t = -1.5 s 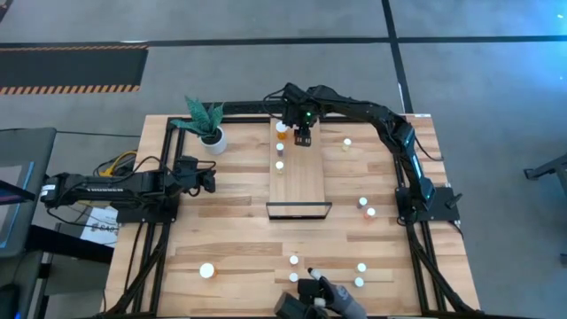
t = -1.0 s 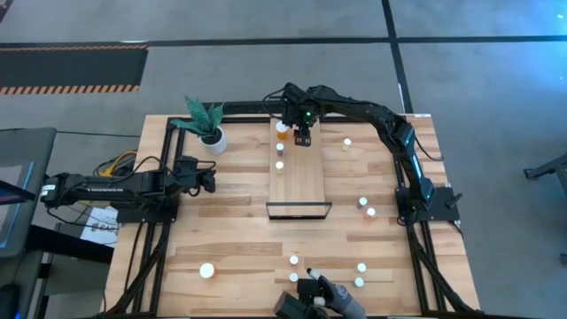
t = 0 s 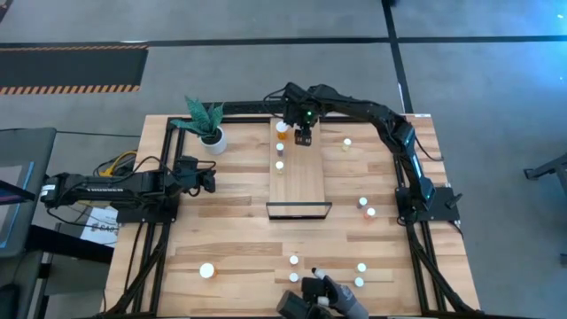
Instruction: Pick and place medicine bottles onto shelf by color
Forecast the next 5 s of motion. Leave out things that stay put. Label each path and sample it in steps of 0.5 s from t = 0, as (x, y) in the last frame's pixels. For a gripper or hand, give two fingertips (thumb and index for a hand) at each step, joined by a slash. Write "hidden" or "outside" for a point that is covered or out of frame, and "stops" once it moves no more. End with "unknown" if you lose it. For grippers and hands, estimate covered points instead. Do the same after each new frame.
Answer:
gloved hand: (320, 300)/(314, 270) (322, 299)/(316, 270) (324, 298)/(319, 270) (333, 300)/(330, 272) (351, 307)/(351, 279) (374, 317)/(382, 293) (391, 317)/(401, 300) outside outside outside outside
robot's right gripper: (298, 137)/(300, 124) (298, 135)/(299, 123) (296, 137)/(299, 122) (302, 137)/(308, 123) (312, 141)/(321, 129) (328, 148)/(340, 140) (337, 147)/(350, 140) (340, 150)/(353, 144) (341, 164)/(357, 160) (348, 183)/(364, 180) (352, 198)/(368, 194)

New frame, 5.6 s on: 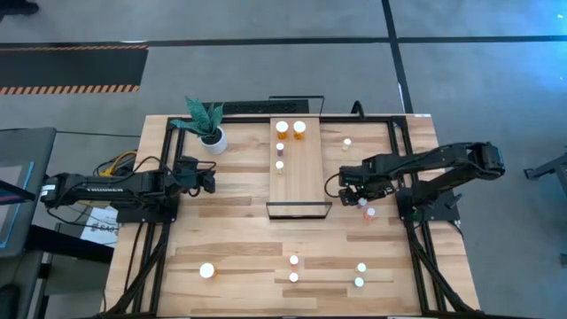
purple medicine bottle: (361, 203) (361, 203) (361, 203) (357, 193) (353, 183) (340, 171) hidden hidden hidden hidden hidden
gloved hand: outside outside outside outside outside outside outside outside (332, 317)/(330, 311) (322, 317)/(318, 308) (319, 317)/(314, 305)
robot's right gripper: (352, 204)/(368, 200) (352, 204)/(365, 200) (354, 203)/(361, 201) (353, 197)/(359, 196) (351, 183)/(357, 181) (333, 168)/(339, 165) (316, 160)/(321, 155) (304, 156)/(307, 151) (300, 155)/(302, 149) (295, 156)/(296, 150) (295, 155)/(296, 148)

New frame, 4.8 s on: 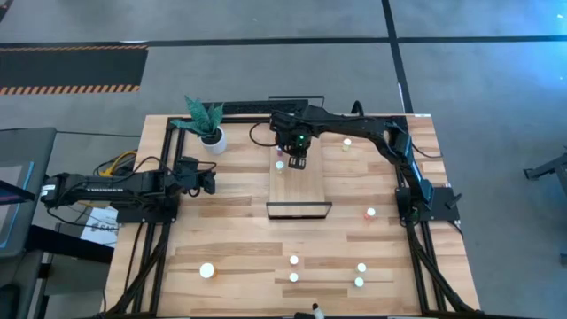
gloved hand: (320, 317)/(315, 306) (318, 317)/(312, 304) (317, 317)/(310, 304) (317, 317)/(310, 304) outside outside outside outside outside (400, 317)/(408, 310) outside
robot's right gripper: (296, 155)/(296, 149) (296, 154)/(296, 147) (295, 155)/(296, 147) (294, 156)/(295, 145) (295, 154)/(298, 142) (306, 150)/(310, 139) (329, 153)/(336, 144) (341, 152)/(350, 146) (342, 153)/(352, 148) (338, 148)/(349, 144) (340, 148)/(346, 145)

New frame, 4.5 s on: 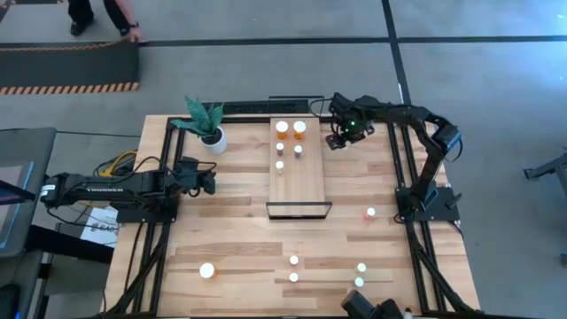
yellow medicine bottle: (346, 144) (342, 148) (337, 152) (332, 156) hidden hidden hidden hidden hidden hidden hidden
robot's right gripper: (338, 148)/(349, 144) (340, 148)/(346, 145) (341, 152)/(347, 149) (329, 159)/(335, 156) (315, 169)/(320, 165) (305, 172)/(309, 168) (298, 173)/(302, 168) stops

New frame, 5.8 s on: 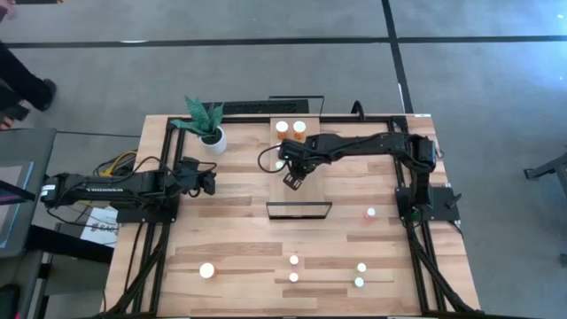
robot's right gripper: (293, 173)/(297, 167) (292, 173)/(296, 167) (292, 174)/(296, 168) (292, 174)/(296, 168) (292, 174)/(296, 168) (292, 174)/(296, 168) (293, 175)/(298, 168) (295, 176)/(300, 169) (302, 177)/(310, 167) (335, 172)/(346, 163) (362, 193)/(376, 191)

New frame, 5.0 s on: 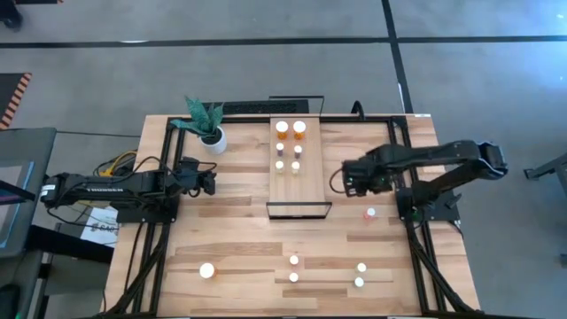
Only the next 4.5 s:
robot's right gripper: (362, 193)/(376, 191) (365, 212)/(380, 211) (368, 219)/(383, 218) (367, 216)/(381, 215) (365, 210)/(379, 208) (363, 211)/(377, 208) (363, 212)/(374, 210) (363, 212)/(370, 211) (357, 204)/(364, 202) (347, 188)/(354, 185)

